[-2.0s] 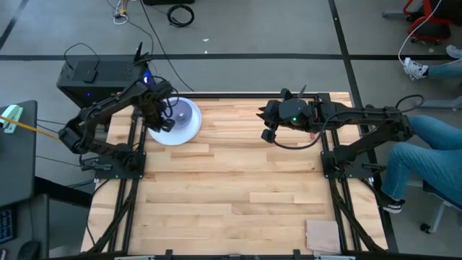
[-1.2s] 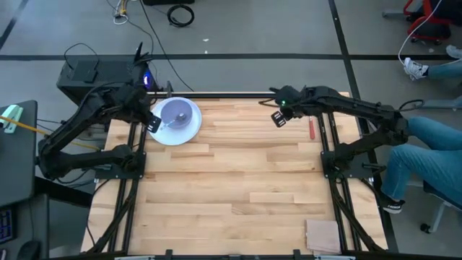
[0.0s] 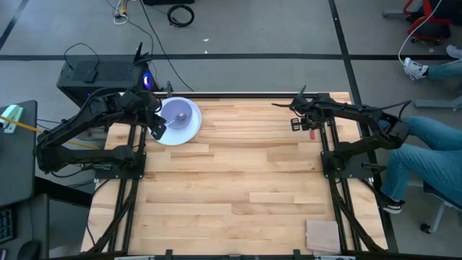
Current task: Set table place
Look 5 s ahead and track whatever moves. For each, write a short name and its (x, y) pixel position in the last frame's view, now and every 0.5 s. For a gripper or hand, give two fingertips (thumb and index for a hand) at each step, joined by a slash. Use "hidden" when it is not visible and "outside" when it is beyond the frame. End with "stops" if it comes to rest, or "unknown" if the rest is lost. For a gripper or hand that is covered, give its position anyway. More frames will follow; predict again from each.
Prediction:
fork with red handle: (311, 121) (311, 121) (311, 121) (309, 121) (308, 121) (307, 120) (306, 120) (305, 119) (303, 119) (298, 122) (288, 132)
robot's right gripper: (308, 127)/(314, 126) (310, 127)/(316, 127) (309, 128)/(315, 128) (306, 130)/(311, 130) (305, 130)/(308, 130) (305, 129)/(308, 129) (304, 127)/(306, 127) (303, 128)/(306, 128) (301, 128)/(305, 127) (296, 132)/(299, 131) (288, 142)/(292, 141)

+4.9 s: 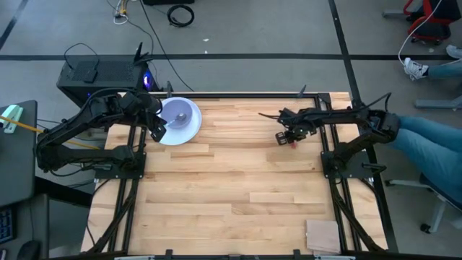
fork with red handle: (289, 131) (282, 133) (282, 133) (283, 133) (283, 133) (280, 131) (271, 126) (253, 119) (243, 128) stops
robot's left gripper: (166, 122)/(166, 123) (166, 122)/(166, 123) (166, 122)/(166, 123) (166, 122)/(166, 123) (166, 122)/(166, 123) (166, 122)/(166, 123) (166, 122)/(166, 123) (166, 122)/(166, 122) (166, 122)/(166, 122) (170, 121)/(170, 121) (181, 126)/(182, 127)
robot's right gripper: (289, 141)/(292, 140) (281, 137)/(286, 135) (280, 129)/(285, 128) (281, 131)/(284, 130) (282, 129)/(283, 129) (279, 126)/(279, 126) (269, 122)/(269, 122) (250, 114)/(250, 114) (246, 116)/(246, 116) (251, 113)/(251, 113) (259, 122)/(259, 122)

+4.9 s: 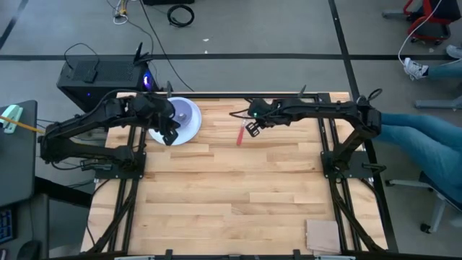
hand on the right: outside outside outside outside outside outside outside (460, 121)/(458, 117) (460, 122)/(458, 118) (458, 113)/(456, 109) (455, 103)/(454, 99)
robot's left gripper: (179, 125)/(180, 126) (185, 130)/(186, 131) (185, 130)/(186, 131) (186, 130)/(186, 131) (186, 130)/(186, 131) (194, 127)/(195, 128) (217, 127)/(217, 128) (231, 122)/(232, 126) (230, 123)/(233, 127) (229, 124)/(232, 129) (227, 128)/(230, 133)
robot's right gripper: (259, 120)/(259, 120) (251, 132)/(251, 132) (248, 131)/(248, 131) (245, 128)/(245, 128) (241, 125)/(241, 125) (248, 124)/(248, 124) (257, 130)/(257, 130) (271, 131)/(271, 131) (278, 127)/(278, 127) stops

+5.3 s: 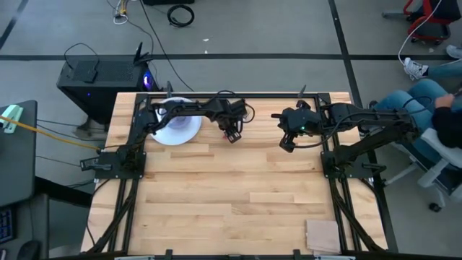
fork with red handle: (238, 126) (237, 127) (236, 128) (235, 129) (235, 129) (232, 128) (223, 124) (218, 123) (212, 121) stops
hand on the right: (453, 99)/(452, 95) outside outside outside outside outside outside outside outside outside (452, 128)/(448, 131)
robot's left gripper: (228, 130)/(230, 134) (228, 132)/(230, 136) (227, 131)/(229, 134) (227, 131)/(228, 133) (227, 132)/(229, 134) (224, 131)/(226, 133) (216, 129)/(218, 131) (213, 129)/(213, 129) (215, 123)/(215, 123) (219, 114)/(219, 114) (212, 118)/(212, 118)
robot's right gripper: (279, 126)/(279, 126) (279, 126)/(279, 126) (279, 126)/(279, 126) (279, 126)/(279, 126) (279, 126)/(279, 126) (279, 126)/(280, 126) (280, 126)/(280, 126) (280, 126)/(280, 126) (280, 126)/(280, 126) (276, 131)/(276, 131) (280, 149)/(280, 148)

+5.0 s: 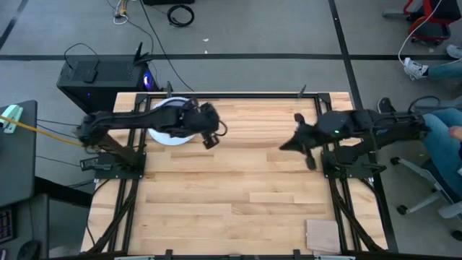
robot's left gripper: (212, 118)/(212, 118) (201, 134)/(201, 134) (177, 136)/(177, 136) (163, 135)/(163, 136) (160, 136)/(160, 136) (164, 143)/(164, 143) (178, 151)/(178, 151) (179, 152)/(179, 153) stops
robot's right gripper: (280, 149)/(280, 148) (299, 156)/(299, 156) (314, 152)/(314, 151) (328, 147)/(328, 146) (331, 149)/(331, 149) (322, 156)/(322, 156) (303, 156)/(303, 156) (294, 163)/(294, 163) stops

